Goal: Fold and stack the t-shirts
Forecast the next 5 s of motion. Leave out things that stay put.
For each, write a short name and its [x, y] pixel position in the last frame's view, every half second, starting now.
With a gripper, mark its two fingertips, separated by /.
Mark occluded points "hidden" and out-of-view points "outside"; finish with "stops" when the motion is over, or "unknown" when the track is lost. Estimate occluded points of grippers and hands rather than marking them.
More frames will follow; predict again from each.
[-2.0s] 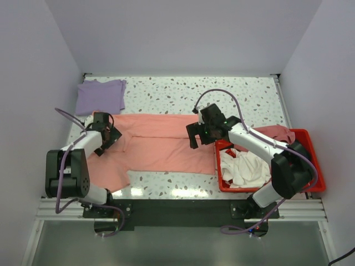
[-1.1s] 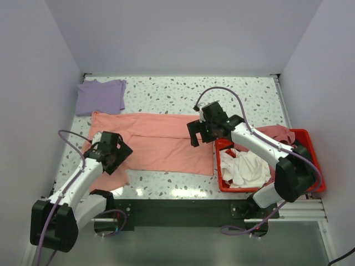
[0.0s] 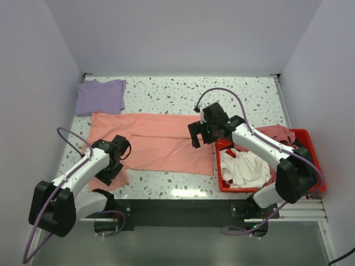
robot's left gripper: [107, 184]/[114, 175] [111, 178]/[116, 170] [113, 179]/[117, 173] [115, 176]/[118, 171] [116, 173]/[116, 173] [115, 170]/[115, 170] [113, 165]/[113, 165] [111, 163]/[111, 163] [111, 162]/[111, 162] [110, 157]/[110, 157] [111, 148]/[111, 148]
robot's right gripper: [193, 145]/[210, 138] [194, 145]/[211, 137] [195, 145]/[212, 138] [197, 144]/[214, 137] [198, 143]/[215, 137] [193, 148]/[210, 140] [189, 169]/[202, 156] [194, 180]/[206, 169] [199, 179]/[206, 172] [203, 172]/[204, 172] [203, 158]/[203, 158]

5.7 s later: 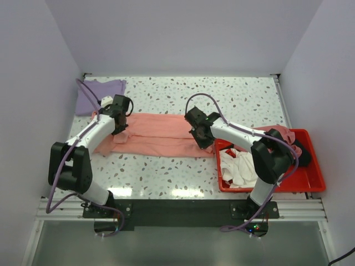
salmon pink t-shirt: [153, 135] [153, 134] [153, 134] [153, 134] [153, 134] [153, 134] [153, 134] [153, 134] [153, 134] [154, 135] [157, 145]
robot's left gripper: [116, 131]/[116, 131] [117, 127]/[117, 127] [116, 126]/[121, 124] [104, 129]/[120, 119] [100, 157]/[110, 145] [105, 147]/[108, 144] [103, 135]/[103, 135] [105, 124]/[106, 122] [98, 119]/[110, 106] [109, 138]/[121, 125] [109, 139]/[121, 127]
robot's right gripper: [205, 147]/[205, 147] [206, 145]/[207, 145] [203, 144]/[209, 142] [189, 140]/[206, 132] [190, 147]/[207, 139] [190, 147]/[206, 139] [190, 148]/[206, 140] [191, 149]/[207, 141] [190, 146]/[206, 138] [180, 132]/[196, 126] [180, 152]/[196, 145]

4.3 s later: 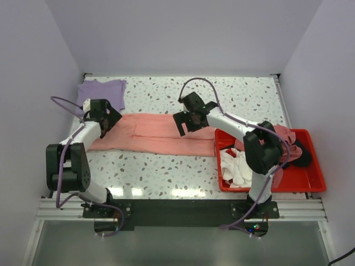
salmon pink t-shirt: [153, 134] [154, 135] [161, 153] [173, 158] [176, 149] [170, 142] [165, 138] stops
robot's left gripper: [106, 131]/[118, 118] [109, 138]/[121, 126] [116, 140]/[129, 129] [149, 127]/[165, 121] [166, 106]/[182, 103] [164, 98]/[179, 94] [154, 97]/[169, 91] [143, 83]/[161, 78] [136, 167]/[153, 162] [137, 186]/[147, 182] [143, 191]/[144, 191]
robot's right gripper: [182, 134]/[198, 128] [180, 135]/[196, 130] [175, 178]/[190, 167] [173, 194]/[188, 182] [168, 194]/[182, 181] [160, 189]/[174, 176] [166, 187]/[180, 174] [167, 160]/[186, 151] [190, 167]/[209, 162] [188, 174]/[207, 170] [187, 177]/[205, 173]

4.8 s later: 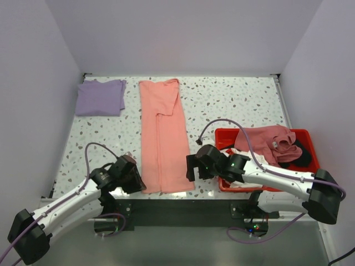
salmon pink t-shirt: [165, 138] [165, 138] [165, 138] [166, 143] [166, 137] [166, 126] [166, 122] stops
robot's left gripper: [141, 190]/[145, 188] [145, 191]/[145, 191] [146, 191]/[146, 191] [144, 192]/[144, 192] [147, 178]/[147, 178] [147, 143]/[147, 143] [148, 126]/[148, 126] [148, 127]/[148, 127] [144, 128]/[151, 126] [136, 128]/[152, 122] [133, 153]/[148, 146]
robot's right gripper: [187, 176]/[205, 172] [186, 182]/[203, 178] [188, 187]/[195, 185] [192, 194]/[192, 194] [184, 174]/[185, 174] [183, 143]/[183, 143] [184, 130]/[184, 130] [184, 127]/[185, 127] [182, 125]/[187, 126] [178, 125]/[194, 125] [186, 145]/[202, 146]

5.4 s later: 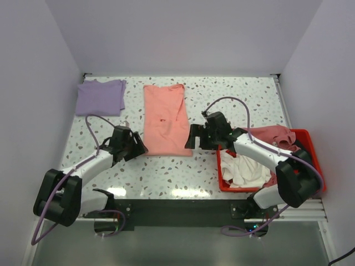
salmon pink t-shirt: [166, 121] [166, 121] [165, 123] [163, 126] [164, 127] [167, 136] [170, 147] [168, 158] [167, 161] [166, 160] [164, 158]
robot's left gripper: [137, 155]/[147, 150] [145, 154]/[145, 154] [142, 158]/[142, 158] [141, 159]/[141, 159] [141, 159]/[141, 159] [145, 169]/[145, 169] [141, 168]/[141, 168] [131, 164]/[131, 164] [129, 160]/[129, 160] [132, 147]/[132, 147] [139, 134]/[139, 134]
robot's right gripper: [185, 147]/[201, 148] [186, 149]/[202, 150] [181, 156]/[198, 155] [183, 162]/[193, 160] [186, 160]/[186, 160] [190, 172]/[190, 172] [194, 183]/[195, 183] [193, 192]/[193, 192] [192, 189]/[192, 189] [192, 169]/[192, 169] [192, 158]/[192, 158]

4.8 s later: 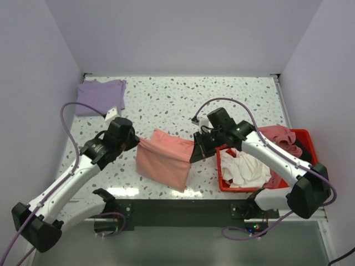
salmon pink t-shirt: [165, 160] [164, 156] [166, 153] [168, 152] [169, 151] [169, 150] [170, 147] stops
robot's left gripper: [137, 138]/[137, 138] [141, 128]/[141, 128] [148, 128]/[148, 128] [141, 121]/[157, 114] [150, 130]/[165, 125] [153, 131]/[168, 126] [148, 134]/[164, 129] [138, 126]/[155, 121] [139, 141]/[156, 137] [144, 145]/[158, 142] [155, 141]/[159, 141]
robot's right gripper: [191, 161]/[191, 161] [191, 148]/[192, 148] [193, 143]/[194, 143] [186, 131]/[201, 132] [176, 143]/[189, 141] [176, 138]/[191, 137] [175, 135]/[189, 133] [183, 117]/[198, 112] [202, 140]/[219, 137] [209, 142]/[226, 140] [213, 141]/[232, 140]

